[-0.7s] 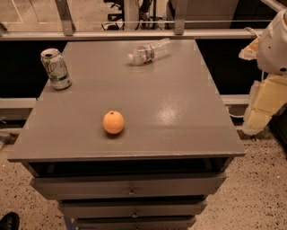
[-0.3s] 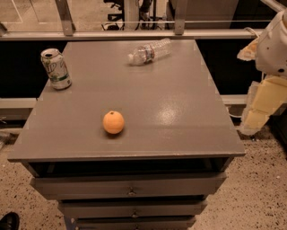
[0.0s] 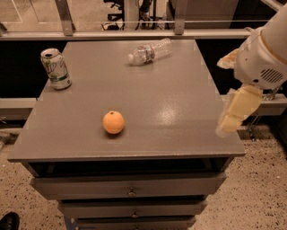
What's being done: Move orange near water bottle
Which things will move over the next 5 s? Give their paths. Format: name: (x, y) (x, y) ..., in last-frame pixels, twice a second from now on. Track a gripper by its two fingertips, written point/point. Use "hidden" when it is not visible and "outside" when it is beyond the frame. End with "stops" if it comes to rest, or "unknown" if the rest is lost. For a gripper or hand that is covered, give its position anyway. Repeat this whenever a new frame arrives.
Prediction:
orange: (113, 122) (113, 122) (113, 122) (113, 122) (113, 122) (115, 120) (116, 118) (134, 107) (145, 97) (149, 88) (157, 68)
robot gripper: (220, 134)/(218, 64) (174, 138)/(179, 77) (144, 139)/(153, 84) (125, 140)/(138, 87) (114, 143)/(130, 92) (113, 135)/(122, 101) (111, 127)/(115, 109) (129, 115)/(133, 98) (140, 106)/(144, 89) (144, 96)/(149, 80) (152, 75)/(157, 60)

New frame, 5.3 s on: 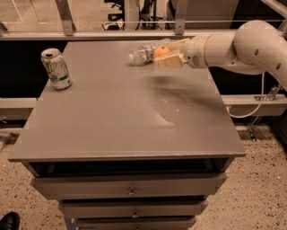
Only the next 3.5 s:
orange: (161, 54) (164, 53) (167, 52) (169, 52) (169, 53) stops
robot gripper: (156, 61)/(161, 47) (159, 59)/(164, 46) (161, 57)/(167, 46) (162, 58)/(170, 45) (160, 62)/(173, 44) (157, 67)/(177, 43) (163, 69)/(187, 41) (174, 71)/(200, 38)

